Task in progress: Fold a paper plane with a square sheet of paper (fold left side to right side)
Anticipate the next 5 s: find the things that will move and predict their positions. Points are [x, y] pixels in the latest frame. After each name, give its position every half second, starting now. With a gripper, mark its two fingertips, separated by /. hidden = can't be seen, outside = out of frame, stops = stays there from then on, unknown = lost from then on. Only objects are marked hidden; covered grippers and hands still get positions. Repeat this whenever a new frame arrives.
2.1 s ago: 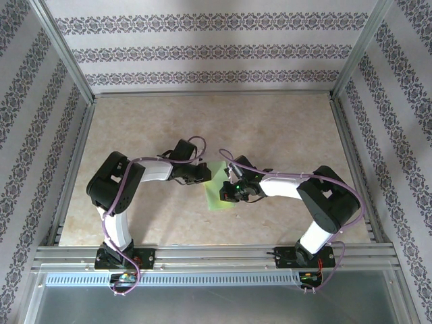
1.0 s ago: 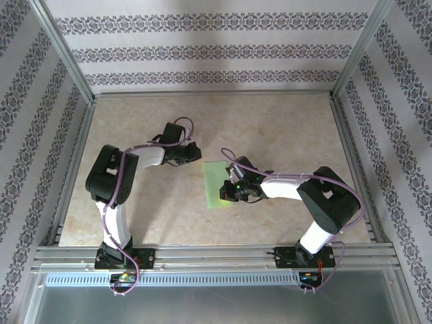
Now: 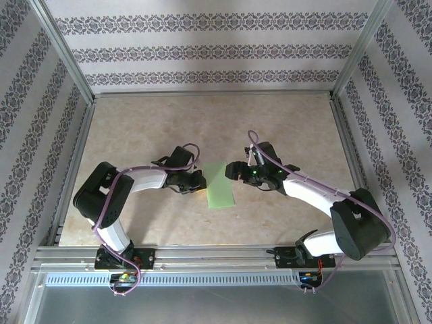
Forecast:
robot's left gripper: [205, 188]/[206, 188] [208, 184]/[209, 184] [208, 186]/[209, 186] [209, 186]/[209, 186] [209, 186]/[209, 186] [209, 186]/[209, 186] [209, 186]/[209, 186] [207, 185]/[211, 184] [212, 179]/[222, 184] [222, 193]/[232, 206] [226, 193]/[231, 200]
robot's right gripper: [226, 173]/[238, 177] [231, 175]/[244, 180] [232, 185]/[240, 189] [229, 198]/[237, 201] [225, 196]/[231, 199] [224, 191]/[229, 195] [224, 182]/[228, 186] [226, 182]/[227, 182] stops

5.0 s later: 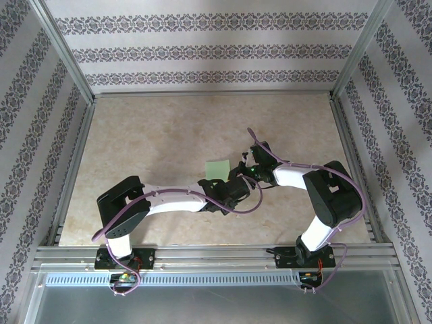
robot's left gripper: [226, 193]/[231, 200] [229, 197]/[229, 197] [225, 193]/[225, 193] [222, 196]/[222, 196] [222, 194]/[222, 194] [217, 193]/[217, 193] [214, 192]/[215, 192] [213, 192]/[214, 192] [212, 191]/[212, 191] stops
robot's right gripper: [228, 179]/[228, 180] [231, 173]/[234, 176] [248, 170]/[251, 172] [233, 199]/[233, 199] [230, 206]/[230, 206] stops

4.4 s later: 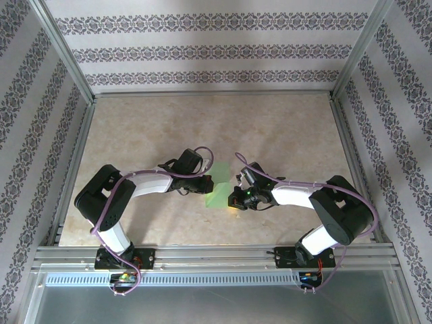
robot's right gripper: [229, 205]/[229, 206] [229, 205]/[229, 206] [229, 206]/[229, 206] [229, 206]/[229, 206] [229, 206]/[229, 206] [230, 205]/[230, 205] [230, 205]/[230, 205] [230, 205]/[230, 205] [230, 205]/[230, 205] [230, 195]/[230, 195] [218, 186]/[219, 187]

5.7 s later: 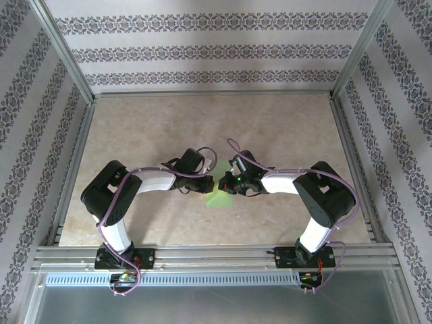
robot's left gripper: [212, 188]/[213, 188] [212, 188]/[214, 188] [207, 175]/[211, 176] [213, 192]/[215, 192] [215, 198]/[216, 198] [213, 200]/[215, 200] [212, 201]/[214, 201] stops

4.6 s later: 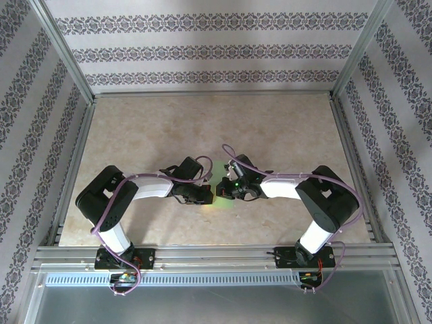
robot's left gripper: [212, 203]/[212, 203] [213, 203]/[213, 203] [214, 202]/[214, 202] [214, 202]/[214, 202] [214, 202]/[214, 202] [214, 202]/[215, 202] [217, 197]/[217, 197] [220, 195]/[220, 195] [219, 196]/[219, 196] [214, 202]/[214, 202] [210, 205]/[210, 205]
robot's right gripper: [216, 194]/[217, 194] [217, 195]/[218, 195] [224, 188]/[224, 188] [233, 181]/[234, 181] [242, 173]/[242, 173] [225, 186]/[225, 186] stops

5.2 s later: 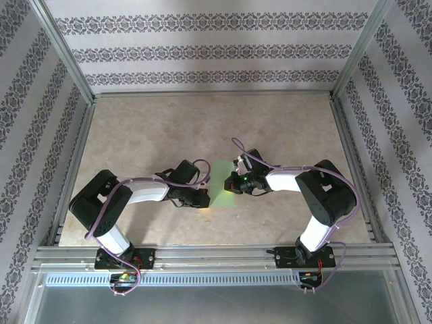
light green paper sheet: [222, 184] [225, 182] [226, 182] [226, 182] [226, 181] [225, 180] [224, 180] [224, 180] [224, 176] [242, 136] [237, 128]
robot's left gripper: [209, 206]/[209, 206] [204, 200]/[207, 200] [201, 181]/[211, 181] [211, 178]/[217, 177] [215, 179]/[217, 179] [213, 175]/[213, 175] [212, 173]/[212, 173] [212, 173]/[212, 173] [201, 165]/[210, 163] [195, 150]/[204, 146] [213, 145]/[217, 140]
robot's right gripper: [225, 188]/[225, 188] [225, 178]/[228, 179] [242, 159]/[255, 165] [247, 164]/[261, 172] [247, 166]/[261, 173] [240, 172]/[252, 178] [225, 179]/[233, 184] [218, 178]/[223, 181] [221, 172]/[221, 172] [239, 140]/[239, 141] [232, 134]/[232, 134]

